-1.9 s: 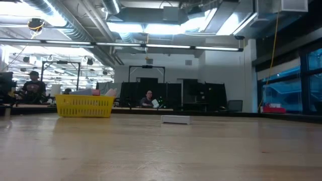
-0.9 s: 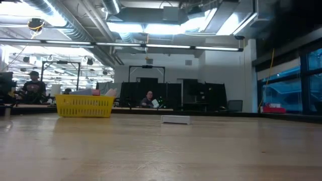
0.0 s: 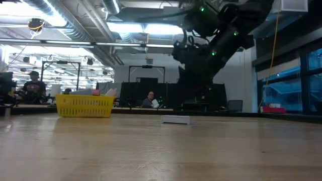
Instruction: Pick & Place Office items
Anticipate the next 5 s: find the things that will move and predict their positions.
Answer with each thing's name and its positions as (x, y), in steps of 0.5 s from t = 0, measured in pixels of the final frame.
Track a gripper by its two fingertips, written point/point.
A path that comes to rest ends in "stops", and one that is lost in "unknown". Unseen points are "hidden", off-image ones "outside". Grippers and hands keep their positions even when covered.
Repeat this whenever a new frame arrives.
small white box: (176, 120) (176, 120) (188, 110) hidden hidden hidden hidden hidden hidden hidden hidden
robot's right gripper: (169, 101)/(174, 103) (171, 125)/(176, 123) (173, 124)/(174, 124) (281, 71)/(272, 78) outside outside outside outside outside outside outside

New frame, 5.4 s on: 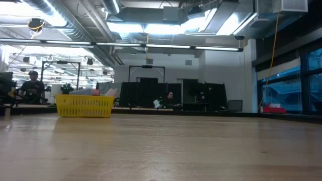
robot's left gripper: outside outside outside outside (103, 5)/outside (87, 21)/(79, 14) (86, 34)/(78, 28) (87, 42)/(79, 38) stops
robot's right gripper: outside outside outside outside outside outside outside outside outside/(179, 8) outside (210, 13)/(201, 16)

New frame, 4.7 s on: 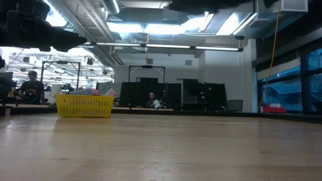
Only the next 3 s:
robot's right gripper: outside/(163, 3) (226, 15)/(216, 16) (260, 29)/(242, 31) (297, 32)/(267, 36) (314, 22)/(279, 32) (315, 1)/(281, 23) (315, 1)/(281, 23)

